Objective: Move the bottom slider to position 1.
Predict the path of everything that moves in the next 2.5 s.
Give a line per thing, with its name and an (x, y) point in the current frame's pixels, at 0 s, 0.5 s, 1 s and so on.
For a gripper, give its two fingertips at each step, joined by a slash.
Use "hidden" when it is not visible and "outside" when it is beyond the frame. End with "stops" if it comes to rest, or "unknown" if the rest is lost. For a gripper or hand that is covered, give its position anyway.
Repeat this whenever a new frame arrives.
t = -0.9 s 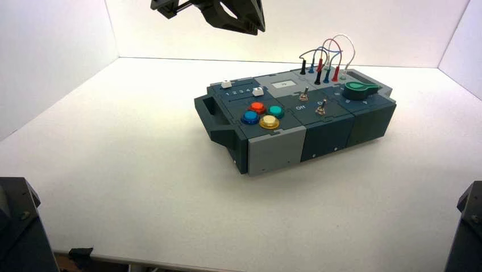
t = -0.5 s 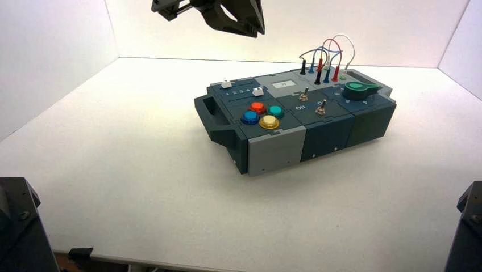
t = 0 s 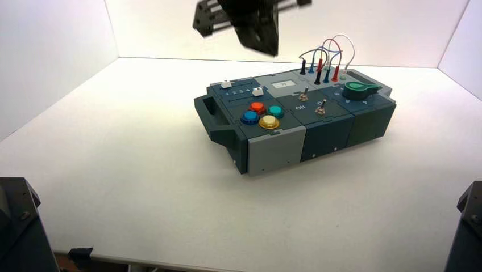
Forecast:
white slider knob: (258, 92) (258, 92) (258, 92) (257, 92) (253, 92) (244, 94)
robot's left gripper: (274, 42)/(275, 42) (272, 67)/(272, 67) (266, 81)/(267, 81) (265, 85)/(266, 85) (266, 85)/(266, 85) (254, 87)/(254, 87)

